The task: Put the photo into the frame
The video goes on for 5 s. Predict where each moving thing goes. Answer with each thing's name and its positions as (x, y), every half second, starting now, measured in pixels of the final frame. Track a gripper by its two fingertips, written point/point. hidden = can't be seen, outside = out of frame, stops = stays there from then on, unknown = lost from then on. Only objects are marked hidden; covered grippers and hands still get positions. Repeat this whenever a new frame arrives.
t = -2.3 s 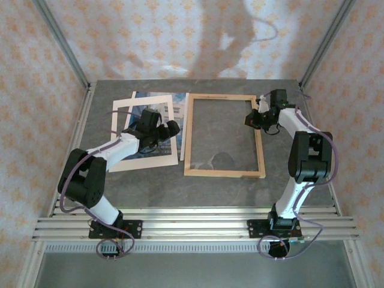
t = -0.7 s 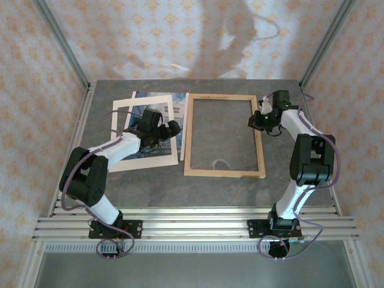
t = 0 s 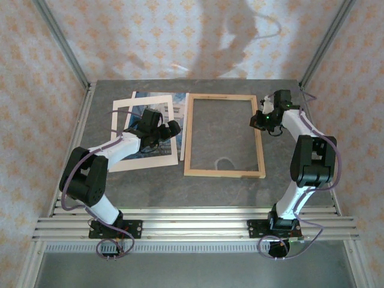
robot's left gripper: (160, 138)/(177, 129) (161, 139)/(177, 129) (161, 139)/(177, 129) (161, 138)/(178, 129) (162, 138)/(178, 129) (163, 140)/(179, 131) (163, 140)/(179, 131) (163, 140)/(180, 132) (164, 140)/(180, 132) (162, 141)/(179, 133) (136, 153)/(152, 142)
robot's right gripper: (250, 125)/(250, 125) (250, 125)/(250, 125) (251, 125)/(251, 125) (251, 125)/(251, 125) (250, 125)/(250, 125) (249, 126)/(249, 126) (249, 127)/(250, 127) (249, 125)/(257, 130) (255, 121)/(268, 127) (244, 109)/(262, 117) (188, 130)/(204, 131)

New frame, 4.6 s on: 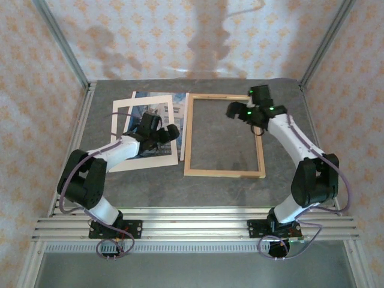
robot's left gripper: (158, 141)/(175, 133) (134, 154)/(150, 143) (127, 161)/(143, 150) stops
robot's right gripper: (231, 112)/(251, 118) (182, 135)/(195, 136) (168, 154)/(176, 154) (176, 159)/(184, 159) (172, 162)/(180, 161) (169, 162)/(178, 162) (170, 159)/(178, 159) (170, 154)/(177, 156) (172, 161)/(181, 162) (167, 160)/(176, 161) (168, 155)/(175, 157)

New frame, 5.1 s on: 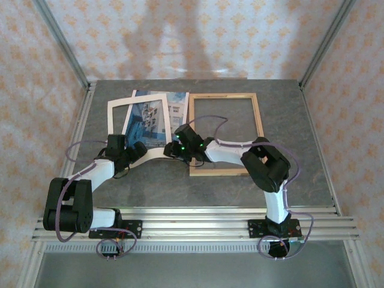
wooden picture frame: (226, 133) (226, 133) (226, 133) (226, 133) (227, 133) (237, 133) stops
clear glazing sheet: (226, 133) (226, 133) (226, 133) (226, 133) (227, 133) (237, 133) stops
white mat border: (139, 129) (139, 128) (139, 127) (143, 127) (162, 124) (170, 128) (166, 132) (162, 137) (162, 138) stops
photo of buildings: (155, 124) (155, 124) (155, 124) (155, 124) (158, 125) (167, 131) (163, 132) (159, 134) stops
brown backing board: (155, 125) (155, 125) (155, 125) (155, 125) (158, 127) (167, 131) (163, 133) (159, 135) stops
robot's left gripper: (127, 161)/(143, 150) (127, 161)/(143, 150) (127, 161)/(143, 150) (133, 153)/(148, 141) (144, 149)/(160, 138) (149, 142)/(166, 132) (132, 141)/(148, 129) (115, 157)/(132, 144) (117, 161)/(134, 149) (117, 160)/(134, 149) (115, 158)/(131, 145)
robot's right gripper: (166, 153)/(173, 155) (161, 148)/(167, 150) (168, 146)/(169, 146) (174, 141)/(174, 141) (203, 133)/(203, 133) (213, 137)/(213, 137) (191, 143)/(191, 143) (190, 145)/(195, 146) (188, 146)/(198, 149) (181, 130)/(190, 132) (182, 131)/(183, 131)

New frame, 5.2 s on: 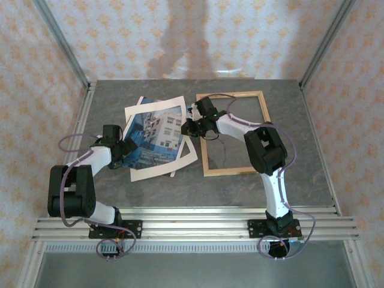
white mat border: (158, 138) (158, 137) (154, 137) (156, 135) (156, 131) (149, 131) (148, 130) (163, 121) (190, 124) (216, 126) (227, 127)
photo of buildings: (155, 134) (156, 132) (157, 130) (157, 129) (162, 125) (168, 122) stops
brown backing board: (155, 135) (154, 135) (151, 135) (152, 134) (156, 131) (161, 129) stops
robot's left gripper: (115, 160)/(131, 147) (120, 156)/(136, 144) (109, 154)/(123, 139) (104, 156)/(117, 141) (118, 151)/(131, 137) (121, 155)/(134, 140) (112, 153)/(125, 137) (111, 146)/(123, 131) (136, 142)/(151, 130) (147, 141)/(162, 130) (151, 144)/(167, 133)
robot's right gripper: (181, 133)/(182, 134) (176, 137)/(177, 137) (179, 136)/(180, 136) (180, 134)/(180, 134) (178, 133)/(179, 133) (172, 128)/(172, 128) (161, 133)/(162, 133) (178, 116)/(178, 116) (222, 115)/(222, 115) (242, 125)/(242, 125) (258, 128)/(258, 128)

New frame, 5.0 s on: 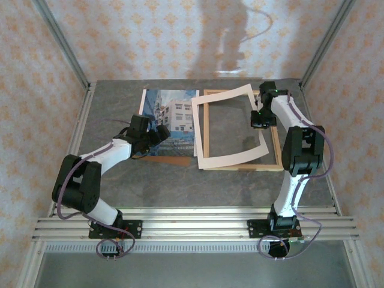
white mat border: (227, 127) (233, 127) (234, 125) (232, 120) (233, 118) (239, 120) (242, 123) (242, 125) stops
robot's left gripper: (151, 144)/(166, 133) (152, 143)/(168, 133) (152, 143)/(168, 133) (154, 144)/(169, 134) (154, 145)/(170, 135) (156, 143)/(172, 133) (156, 142)/(172, 132) (156, 142)/(172, 132) (156, 142)/(172, 132) (156, 143)/(172, 132) (154, 135)/(171, 126)
robot's right gripper: (258, 128)/(258, 128) (264, 128)/(264, 128) (267, 128)/(267, 128) (252, 120)/(252, 120) (258, 119)/(258, 119) (264, 121)/(264, 121) (271, 122)/(271, 122) (266, 125)/(266, 125) (262, 127)/(269, 129) (259, 127)/(279, 132) (263, 118)/(282, 123)

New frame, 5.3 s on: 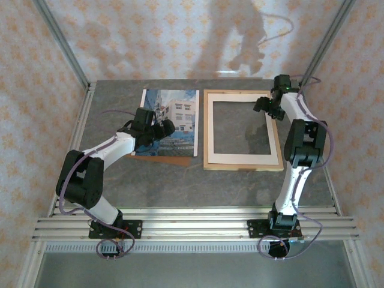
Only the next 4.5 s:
photo of buildings: (168, 122) (168, 122) (168, 122) (168, 122) (168, 122) (167, 122) (164, 127) (162, 130) (160, 133) (160, 134)
brown backing board: (161, 129) (161, 129) (161, 129) (161, 129) (161, 129) (161, 129) (160, 133) (160, 135) stops
robot's left gripper: (155, 137)/(172, 128) (160, 142)/(176, 134) (156, 139)/(173, 130) (151, 138)/(166, 128) (149, 141)/(164, 131) (147, 144)/(163, 133) (144, 150)/(159, 139) (139, 156)/(155, 146) (140, 148)/(155, 137) (141, 148)/(156, 137)
robot's right gripper: (258, 110)/(273, 116) (252, 111)/(265, 118) (251, 109)/(266, 115) (226, 116)/(244, 122) (194, 143)/(210, 147) (193, 144)/(209, 149) (194, 144)/(210, 149) (197, 142)/(215, 145) (212, 154)/(232, 157) (211, 154)/(230, 158)

